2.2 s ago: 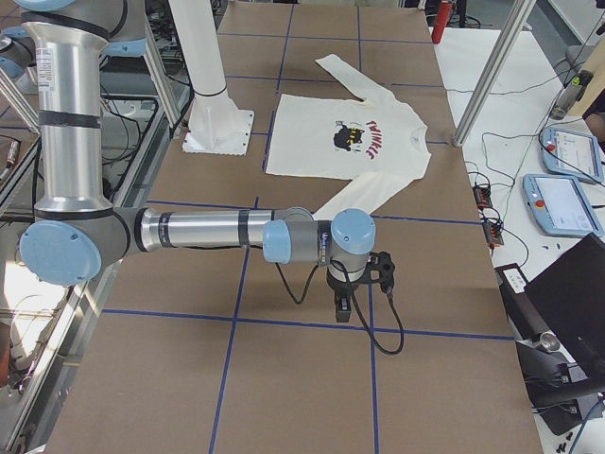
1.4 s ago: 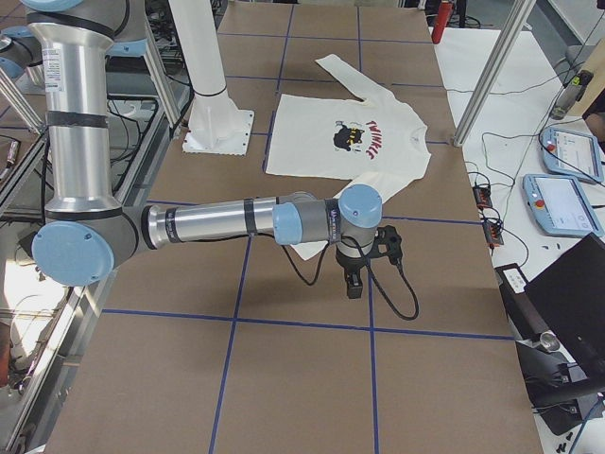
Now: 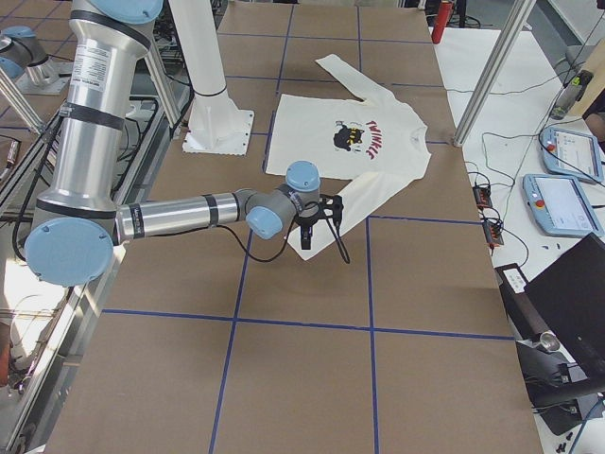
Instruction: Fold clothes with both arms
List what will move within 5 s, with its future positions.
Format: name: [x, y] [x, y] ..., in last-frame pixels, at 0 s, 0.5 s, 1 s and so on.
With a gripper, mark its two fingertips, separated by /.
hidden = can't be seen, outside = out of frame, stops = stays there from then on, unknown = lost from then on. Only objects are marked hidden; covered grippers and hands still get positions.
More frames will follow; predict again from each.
robot's right gripper: [304, 222]/[303, 246] [300, 229]/[299, 252] [297, 235]/[295, 257] [296, 238]/[294, 260] [295, 243]/[294, 257] [295, 244]/[294, 253] [298, 241]/[298, 241] [320, 215]/[320, 216] [366, 173]/[366, 174] [398, 121]/[398, 122] [393, 95]/[393, 95]

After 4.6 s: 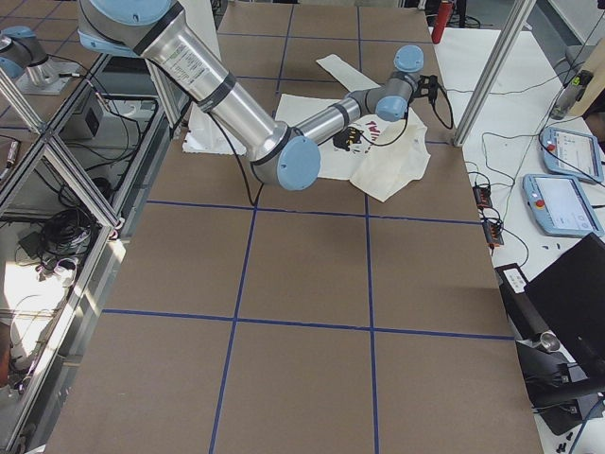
robot's left gripper: outside/[355, 0] outside/[355, 0] outside/[355, 0] outside/[356, 3] outside/[359, 4] [360, 10]/[359, 18] [347, 27]/[349, 34] [333, 43]/[336, 50] [326, 49]/[330, 57] [323, 53]/[327, 62] [323, 55]/[327, 63]
robot's right gripper: [401, 113]/[401, 114] [390, 96]/[390, 96] [379, 93]/[379, 93] [369, 85]/[370, 90] [366, 78]/[368, 96] [372, 86]/[371, 104] [372, 115]/[373, 133] [367, 155]/[371, 175] [361, 175]/[366, 196] stops

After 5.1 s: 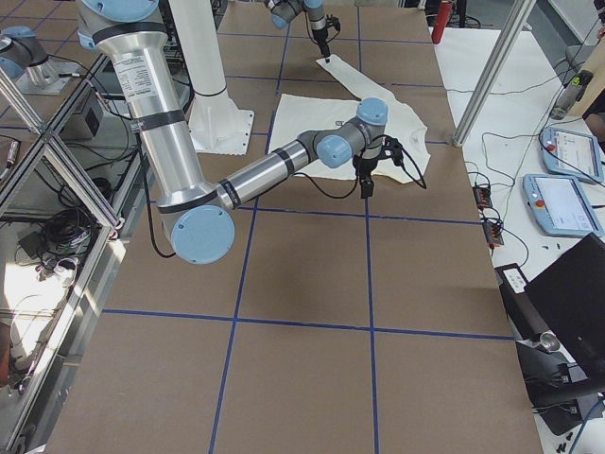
robot's left gripper: [323, 55]/[327, 63] [324, 58]/[327, 63] [325, 60]/[326, 62] [326, 61]/[327, 61] [340, 64]/[340, 65] [365, 64]/[365, 64] [386, 69]/[386, 70] [391, 94]/[392, 95] [391, 115]/[391, 115] [382, 132]/[383, 133] [377, 136]/[382, 140]
robot's right gripper: [358, 176]/[364, 198] [358, 176]/[363, 197] [358, 175]/[363, 197] [355, 178]/[361, 199] [346, 193]/[350, 215] [342, 207]/[344, 230] stops

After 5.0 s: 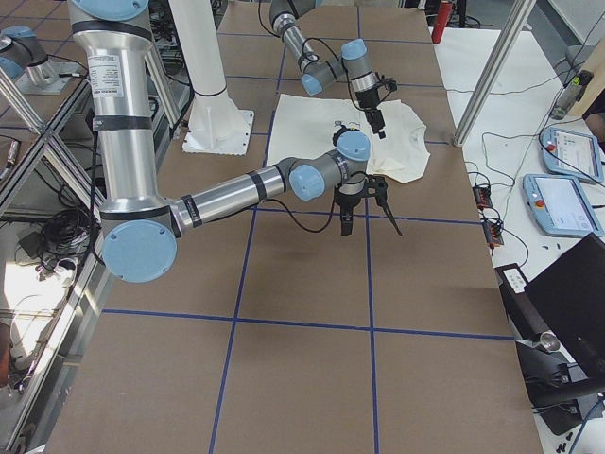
robot's left gripper: [377, 136]/[382, 140] [376, 134]/[382, 139] [379, 138]/[385, 144] [387, 122]/[392, 128] [383, 78]/[384, 84] [380, 43]/[378, 50] stops
robot's right gripper: [343, 211]/[344, 234] [346, 203]/[347, 227] [347, 196]/[349, 220] [355, 171]/[360, 192] [369, 154]/[376, 171] [380, 146]/[388, 161] [381, 151]/[389, 164] [381, 154]/[389, 165] [384, 158]/[392, 168] [385, 161]/[393, 172] [395, 170]/[405, 181]

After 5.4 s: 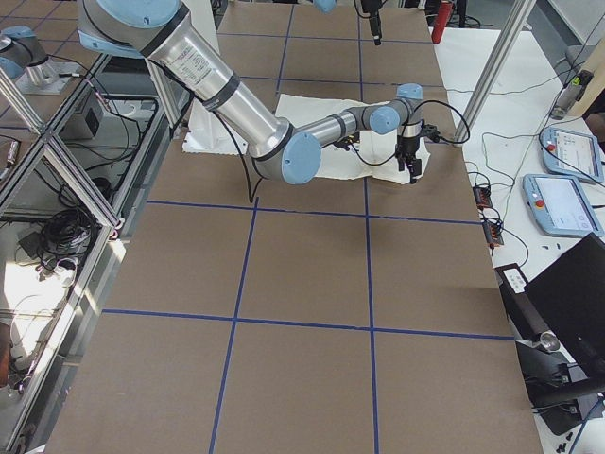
robot's left gripper: [379, 40]/[377, 47] [367, 40]/[366, 46] [350, 40]/[350, 47] [338, 48]/[339, 56] [337, 50]/[338, 58] [337, 51]/[337, 59] [337, 51]/[337, 59] [337, 50]/[338, 58] [338, 50]/[339, 58] [337, 53]/[337, 61] [316, 70]/[319, 78]
robot's right gripper: [401, 172]/[412, 183] [378, 161]/[386, 177] [330, 159]/[331, 179] [284, 149]/[279, 167] [271, 156]/[264, 172] [269, 165]/[262, 181] [269, 166]/[263, 180] [268, 169]/[264, 179] [267, 172]/[265, 177] [266, 173]/[266, 173] [269, 163]/[269, 163]

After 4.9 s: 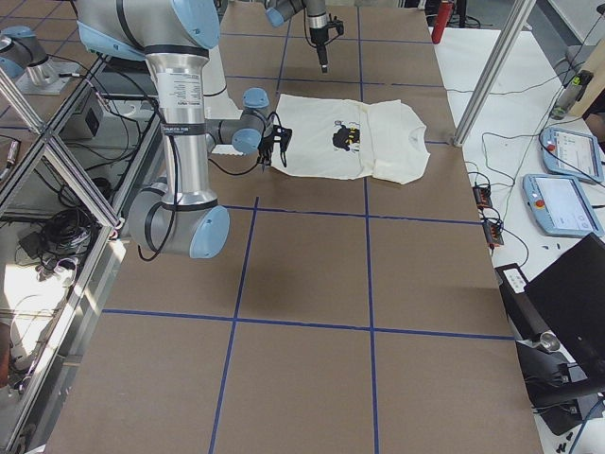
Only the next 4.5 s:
robot's left gripper: [325, 64]/[327, 72] [297, 83]/[301, 92] [287, 92]/[291, 101] [284, 93]/[288, 102] [283, 94]/[287, 102] [284, 97]/[286, 101] [284, 98]/[285, 100] [283, 99]/[284, 99] [281, 93]/[281, 93] [267, 84]/[267, 84]
robot's right gripper: [269, 166]/[268, 167] [271, 157]/[271, 157] [273, 154]/[273, 154] [275, 153]/[274, 153] [275, 153]/[275, 153] [275, 153]/[275, 153] [275, 153]/[275, 153] [275, 153]/[274, 153] [271, 149]/[271, 150] [251, 145]/[251, 146]

